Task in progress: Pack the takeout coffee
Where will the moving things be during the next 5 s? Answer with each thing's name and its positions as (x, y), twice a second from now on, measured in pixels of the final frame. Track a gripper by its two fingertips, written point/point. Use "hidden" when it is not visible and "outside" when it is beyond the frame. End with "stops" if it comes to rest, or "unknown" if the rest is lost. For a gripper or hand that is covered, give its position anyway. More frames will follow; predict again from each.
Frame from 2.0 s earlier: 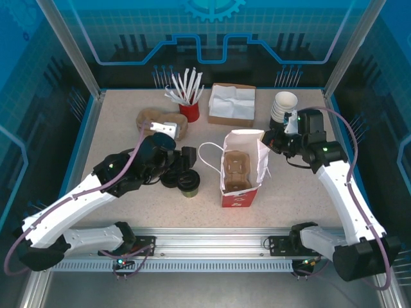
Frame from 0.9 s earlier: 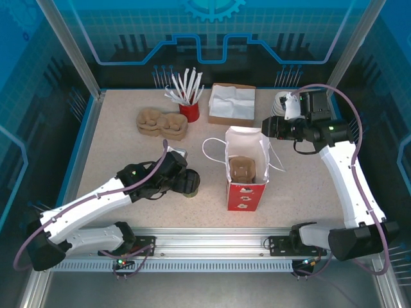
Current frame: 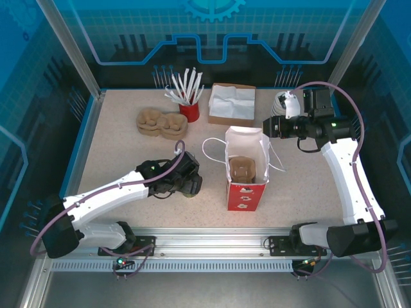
green coffee cup with black lid: (189, 184) (189, 183) (189, 183) (190, 181) (192, 179) (195, 176) (197, 173) (198, 170) (198, 168) (197, 163) (195, 158)
robot's left gripper: (176, 178)/(195, 183) (178, 178)/(196, 183) (178, 178)/(196, 183) (179, 176)/(198, 181) (183, 174)/(199, 179) (184, 175)/(199, 180) (186, 169)/(201, 174) (185, 166)/(200, 171) (185, 165)/(200, 170) (185, 158)/(200, 163) (183, 153)/(198, 158)
robot's right gripper: (264, 127)/(274, 126) (265, 126)/(275, 126) (265, 127)/(274, 126) (266, 127)/(275, 126) (265, 128)/(275, 126) (258, 130)/(267, 123) (250, 128)/(256, 118) (244, 132)/(248, 124) (245, 134)/(247, 128) (246, 128)/(246, 128) (246, 127)/(246, 126)

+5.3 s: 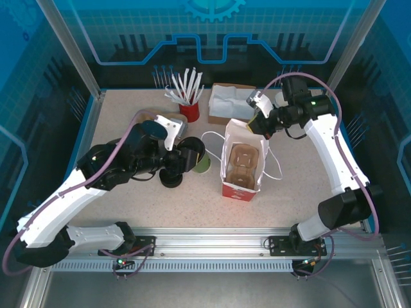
red and white paper bag: (243, 160) (239, 158) (235, 157) (233, 157) (233, 159) (233, 164) (232, 171) (230, 169) (225, 163) (221, 161) (220, 161)
brown pulp cup carrier: (242, 167) (240, 165) (238, 164) (237, 165) (237, 165) (236, 170) (235, 177) (232, 177) (227, 174) (222, 173) (221, 173)
green coffee cup with black lid: (195, 154) (200, 149) (210, 145) (223, 148) (228, 152) (231, 150) (233, 150) (233, 154) (230, 158) (227, 159) (225, 160)
robot's left gripper: (181, 149)/(195, 155) (183, 142)/(197, 149) (197, 140)/(210, 148) (212, 143)/(225, 152) (215, 147)/(228, 156) (222, 144)/(236, 152) (225, 146)/(239, 153) (226, 148)/(240, 155) (220, 152)/(234, 159) (220, 152)/(234, 159) (215, 150)/(230, 156)
robot's right gripper: (248, 127)/(248, 127) (245, 125)/(246, 125) (242, 126)/(242, 126) (244, 129)/(244, 129) (241, 129)/(242, 129) (242, 136)/(243, 136) (244, 136)/(244, 136) (241, 137)/(241, 137) (233, 134)/(233, 133) (229, 133)/(229, 133) (228, 134)/(228, 134)

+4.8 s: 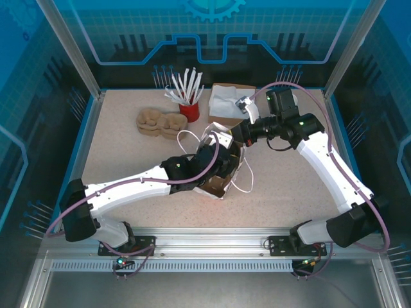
red and white paper bag: (220, 161) (220, 161) (219, 162) (218, 160) (217, 160) (216, 159) (215, 157) (213, 155) stops
brown pulp cup carrier: (222, 173) (221, 173) (221, 174) (220, 172) (219, 172) (217, 170) (215, 168) (213, 166) stops
green coffee cup with black lid: (226, 160) (223, 160) (223, 159) (223, 158) (221, 156) (219, 155) (217, 154) (216, 154) stops
robot's left gripper: (217, 151)/(231, 157) (216, 149)/(230, 155) (216, 150)/(230, 155) (214, 151)/(228, 156) (212, 151)/(226, 156) (210, 148)/(224, 154) (210, 149)/(223, 154) (208, 148)/(221, 152) stops
robot's right gripper: (229, 134)/(229, 133) (228, 135)/(228, 135) (228, 135)/(228, 135) (227, 131)/(227, 131) (226, 132)/(226, 132) (225, 131)/(225, 131) (224, 131)/(224, 130) (220, 126)/(220, 126) stops

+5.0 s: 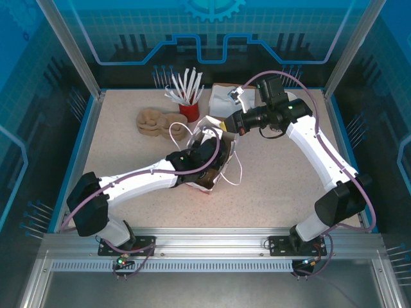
red and white paper bag: (210, 155) (209, 155) (208, 153) (208, 149) (210, 147) (211, 147) (213, 147) (213, 146) (212, 145) (212, 144) (215, 149)
brown pulp cup carrier: (211, 166) (210, 167) (208, 166) (209, 163) (210, 162) (211, 161) (212, 161) (211, 159) (210, 157) (208, 155) (214, 160)
green coffee cup with black lid: (214, 153) (214, 153) (213, 150) (213, 146) (213, 144) (215, 144) (216, 143) (216, 142) (214, 140) (213, 139) (217, 144)
robot's left gripper: (206, 146)/(219, 150) (207, 146)/(220, 150) (205, 147)/(218, 151) (207, 141)/(220, 143) (209, 139)/(222, 140) (210, 139)/(223, 140) (211, 139)/(223, 139) (210, 138)/(225, 139) (208, 138)/(228, 139) (207, 128)/(229, 128) (210, 120)/(231, 118)
robot's right gripper: (221, 126)/(221, 126) (221, 127)/(221, 127) (220, 122)/(222, 121) (223, 109)/(229, 107) (235, 111)/(242, 109) (236, 122)/(246, 123) (229, 128)/(241, 132) (231, 130)/(236, 131) (235, 129)/(238, 130) (236, 126)/(238, 126) (236, 126)/(237, 126)

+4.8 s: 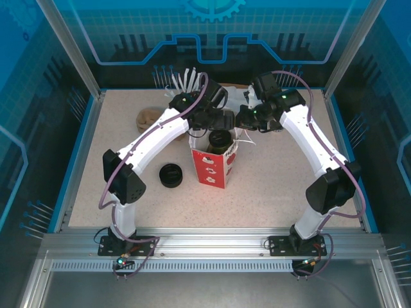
red and white paper bag: (215, 148) (215, 152) (215, 156) (215, 159) (212, 157) (210, 156) stops
brown pulp cup carrier: (216, 159) (212, 161) (210, 165) (209, 168) (209, 167) stops
green coffee cup with black lid: (220, 143) (212, 146) (206, 148) (205, 150) (206, 151) stops
robot's left gripper: (207, 125)/(229, 124) (206, 97)/(225, 92) (174, 90)/(192, 81) (169, 96)/(187, 86) (170, 99)/(188, 90) (158, 96)/(173, 86) (161, 96)/(172, 90) (170, 104)/(180, 99) (173, 102)/(180, 99) (174, 102)/(179, 100) (175, 100)/(177, 99)
robot's right gripper: (237, 126)/(238, 126) (236, 130)/(236, 130) (233, 136)/(233, 136) (232, 137)/(232, 137) (229, 131)/(229, 131) (223, 133)/(225, 133) (219, 125)/(228, 127) (224, 112)/(233, 113) (230, 110)/(239, 111) (234, 114)/(244, 116) (238, 115)/(248, 116)

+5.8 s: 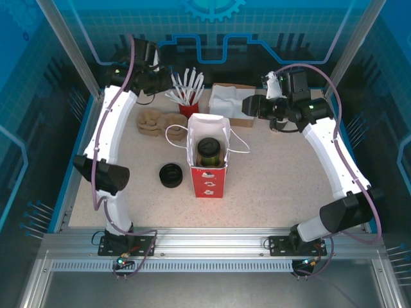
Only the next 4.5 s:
white paper-wrapped straw: (183, 87) (184, 103) (186, 119) (190, 139) (196, 162) hidden hidden hidden hidden hidden
robot's left gripper: (167, 84)/(169, 84) (159, 85)/(161, 84) (166, 104)/(168, 105) (173, 141)/(174, 142) (188, 155)/(189, 157) (190, 154)/(197, 160) (177, 140)/(193, 155) (155, 149)/(176, 158) (151, 157)/(172, 163) (149, 160)/(168, 165)
robot's right gripper: (242, 107)/(252, 109) (237, 91)/(247, 93) (243, 82)/(252, 85) (245, 115)/(253, 118) (250, 128)/(259, 130) (250, 128)/(259, 130) (246, 115)/(256, 117) (235, 99)/(247, 100) (226, 98)/(237, 98) (227, 104)/(240, 104)

